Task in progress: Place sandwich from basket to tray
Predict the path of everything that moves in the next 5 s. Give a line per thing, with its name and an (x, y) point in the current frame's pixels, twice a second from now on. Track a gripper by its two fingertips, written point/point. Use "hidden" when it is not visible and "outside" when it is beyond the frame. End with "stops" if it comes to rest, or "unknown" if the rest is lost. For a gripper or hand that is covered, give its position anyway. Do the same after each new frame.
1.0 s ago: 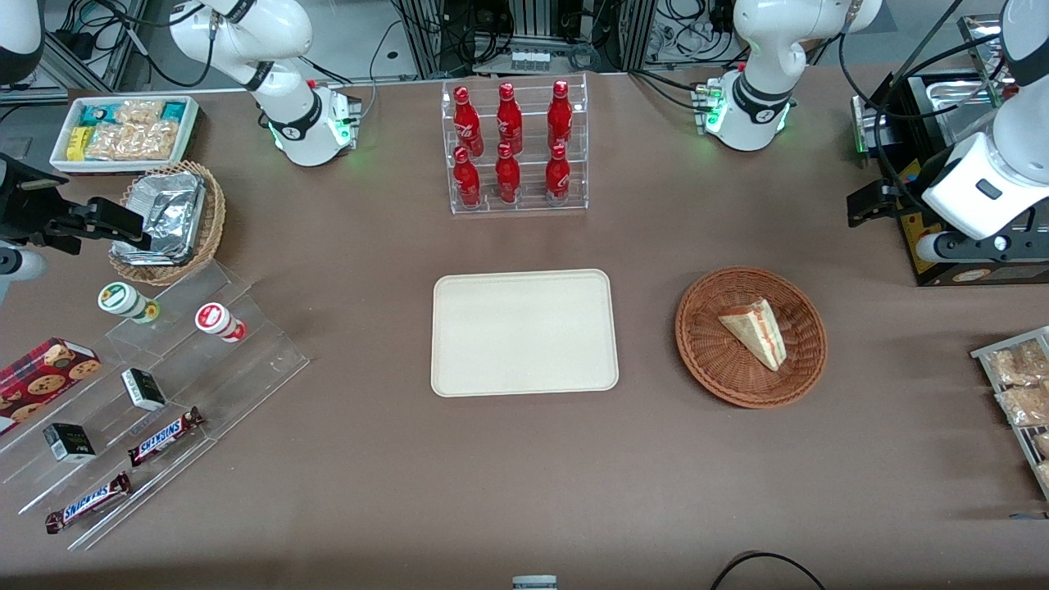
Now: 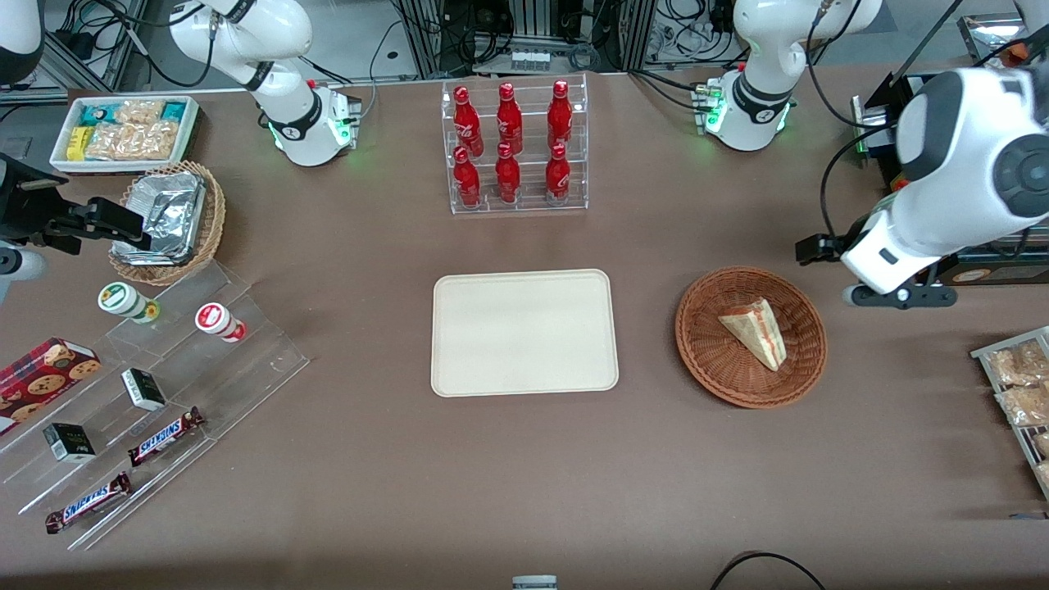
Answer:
triangular sandwich: (756, 331) (756, 331) (756, 331) (756, 331) (756, 331) (756, 331) (758, 328) (737, 317) (688, 312) (612, 318) (537, 324)
gripper: (805, 259)/(862, 259) (782, 292)/(831, 280) (764, 314)/(800, 287) (753, 328)/(781, 295) (747, 330)/(772, 296) (744, 329)/(764, 297) (751, 317)/(758, 306) (752, 302)/(757, 296) (670, 277)/(676, 272) (582, 271)/(588, 268) (529, 293)/(536, 291)

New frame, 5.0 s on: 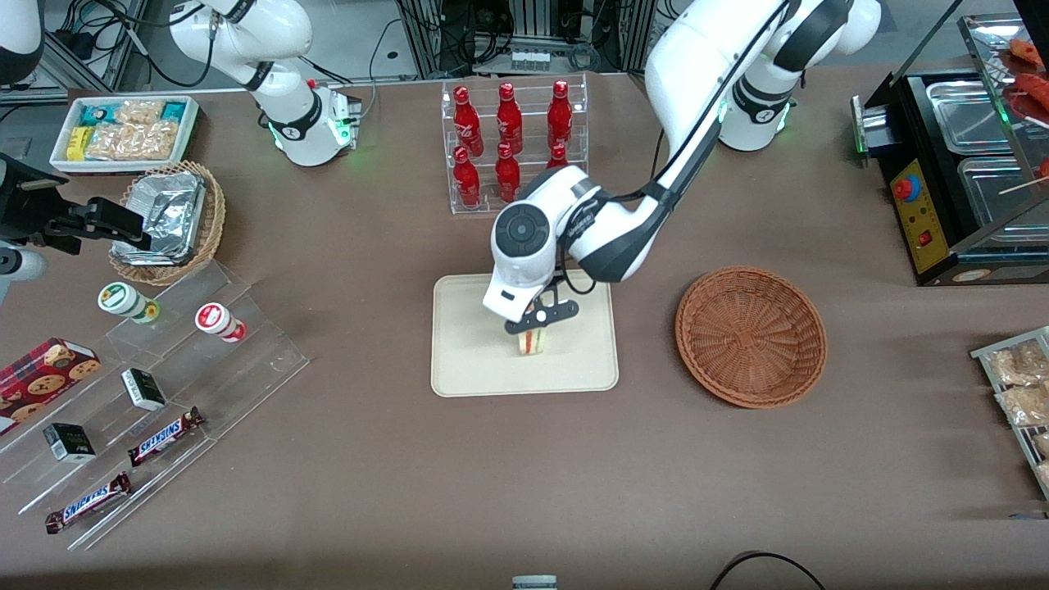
gripper: (528, 296)/(535, 294) (521, 315)/(528, 313) (519, 313)/(526, 311) (519, 315)/(527, 312) (500, 325)/(535, 313) (490, 312)/(533, 298) (492, 304)/(538, 290) (522, 305)/(569, 291) (630, 301)/(683, 293) (740, 294)/(796, 293) (808, 259)/(868, 259)

